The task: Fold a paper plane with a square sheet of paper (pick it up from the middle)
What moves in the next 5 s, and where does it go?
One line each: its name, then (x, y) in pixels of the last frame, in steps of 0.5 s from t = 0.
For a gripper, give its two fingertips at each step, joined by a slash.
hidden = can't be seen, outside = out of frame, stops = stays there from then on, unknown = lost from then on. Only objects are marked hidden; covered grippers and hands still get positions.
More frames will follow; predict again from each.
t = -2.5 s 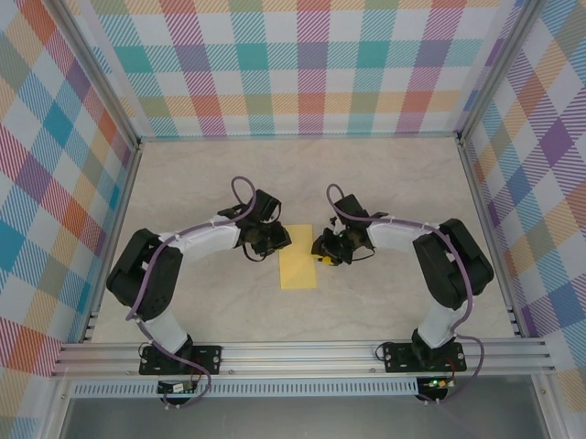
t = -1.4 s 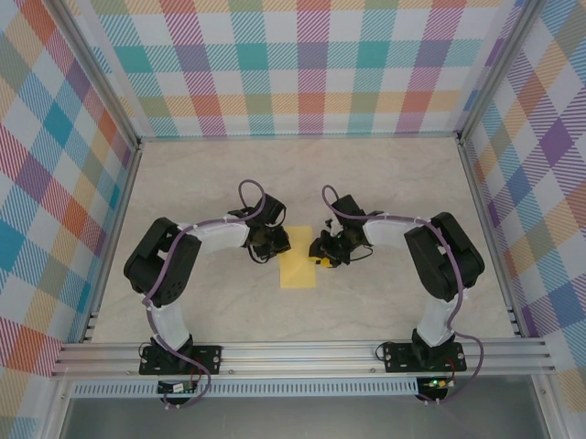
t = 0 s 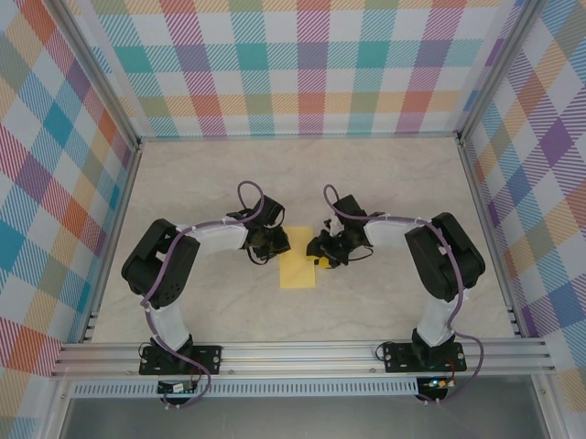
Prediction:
robot's left gripper: (282, 251)/(285, 249) (280, 253)/(284, 251) (275, 249)/(285, 245) (291, 275)/(306, 281) (290, 277)/(304, 287) (297, 278)/(298, 278) (298, 278)/(313, 290) (300, 279)/(300, 279) (295, 274)/(295, 274) stops
robot's right gripper: (306, 258)/(314, 263) (304, 255)/(309, 258) (304, 253)/(307, 255) (303, 252)/(305, 253) (303, 252)/(305, 254) (304, 253)/(306, 255) (304, 253)/(306, 255) (304, 254)/(307, 255) (311, 246)/(318, 250) (305, 232)/(308, 234) (307, 241)/(318, 246)

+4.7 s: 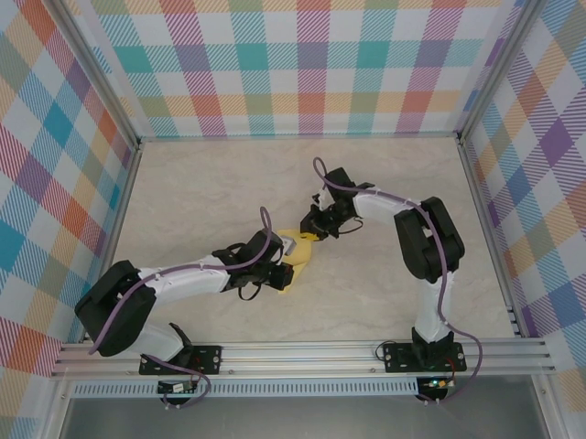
robot's left gripper: (290, 275)/(290, 275) (292, 274)/(292, 274) (291, 272)/(296, 274) (291, 271)/(301, 275) (292, 281)/(306, 290) (297, 280)/(309, 292) (299, 279)/(299, 279) (295, 280)/(308, 293) (298, 282)/(298, 282) (292, 276)/(292, 276) (292, 276)/(292, 276)
robot's right gripper: (300, 235)/(302, 237) (309, 252)/(322, 261) (298, 255)/(305, 262) (296, 255)/(303, 262) (295, 256)/(301, 262) (294, 254)/(300, 260) (295, 256)/(301, 261) (296, 255)/(301, 260) (296, 255)/(302, 260) (305, 249)/(315, 258) (306, 238)/(310, 240)

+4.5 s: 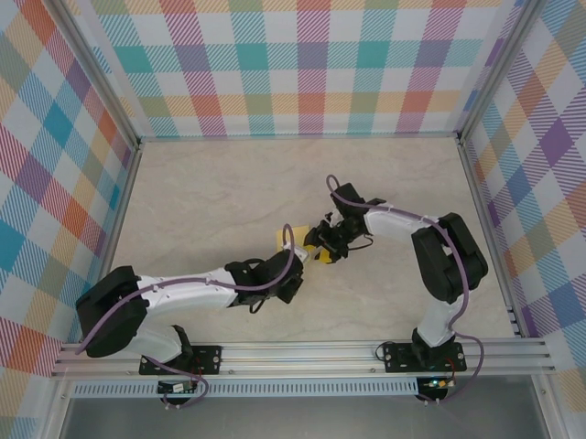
robot's left gripper: (292, 277)/(292, 277) (292, 276)/(292, 276) (289, 278)/(289, 278) (285, 274)/(285, 274) (285, 272)/(285, 272) stops
robot's right gripper: (305, 250)/(315, 258) (306, 238)/(310, 240) (298, 245)/(301, 246) (302, 248)/(304, 249) (302, 248)/(305, 249) (302, 248)/(305, 249) (302, 248)/(305, 249) (302, 248)/(305, 249) (302, 248)/(305, 249) (301, 247)/(305, 248) (318, 237)/(319, 237)

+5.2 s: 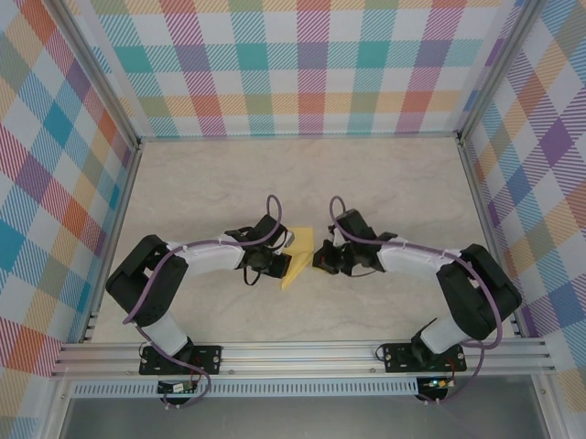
robot's right gripper: (312, 265)/(313, 265) (288, 282)/(288, 282) (284, 283)/(284, 283) (283, 285)/(284, 285) (290, 274)/(290, 274) (293, 269)/(293, 269) (295, 271)/(295, 271) (303, 253)/(303, 253) (305, 261)/(305, 261) (309, 249)/(309, 249) (311, 254)/(311, 255)

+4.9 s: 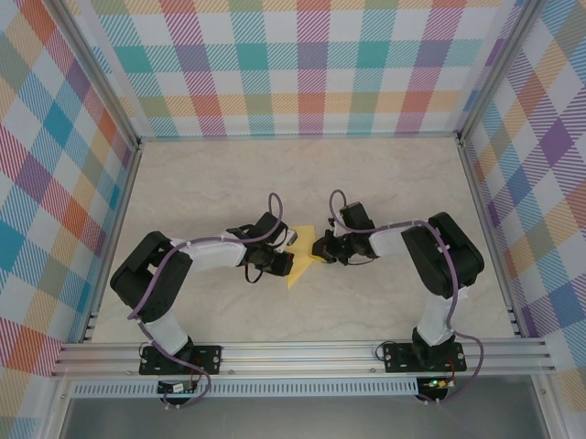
robot's left gripper: (288, 269)/(288, 269) (288, 269)/(288, 269) (288, 269)/(288, 269) (268, 258)/(279, 259) (300, 267)/(301, 266) (293, 277)/(293, 277) (290, 276)/(290, 276) (284, 269)/(286, 269) (296, 270)/(297, 270) (294, 277)/(294, 277) (277, 287)/(277, 287)
robot's right gripper: (310, 255)/(310, 255) (309, 244)/(309, 244) (306, 257)/(306, 257) (306, 259)/(306, 259) (306, 258)/(306, 258) (306, 254)/(308, 255) (297, 261)/(297, 261) stops

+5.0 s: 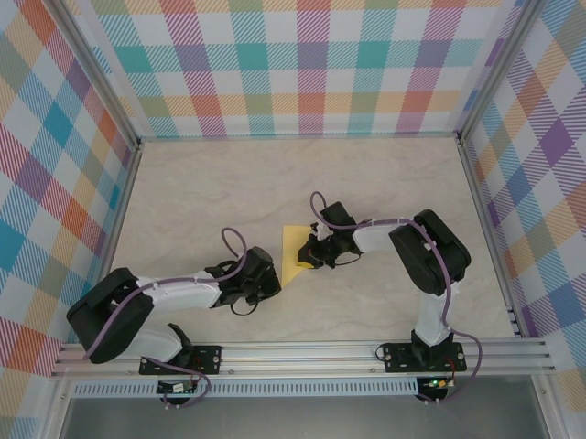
robot's left gripper: (277, 288)/(277, 288) (287, 270)/(288, 270) (290, 277)/(290, 277) (285, 279)/(285, 279) (282, 280)/(282, 280) (281, 281)/(281, 281) (281, 281)/(281, 281) (275, 286)/(275, 286) (258, 294)/(262, 293) (279, 267)/(282, 266) (277, 269)/(278, 269)
robot's right gripper: (298, 263)/(298, 263) (298, 263)/(298, 263) (299, 260)/(299, 260) (296, 266)/(296, 266) (304, 262)/(304, 262) (317, 249)/(317, 249) (300, 262)/(300, 262) (299, 263)/(300, 263) (300, 261)/(303, 262) (312, 248)/(321, 254) (308, 252)/(316, 258)

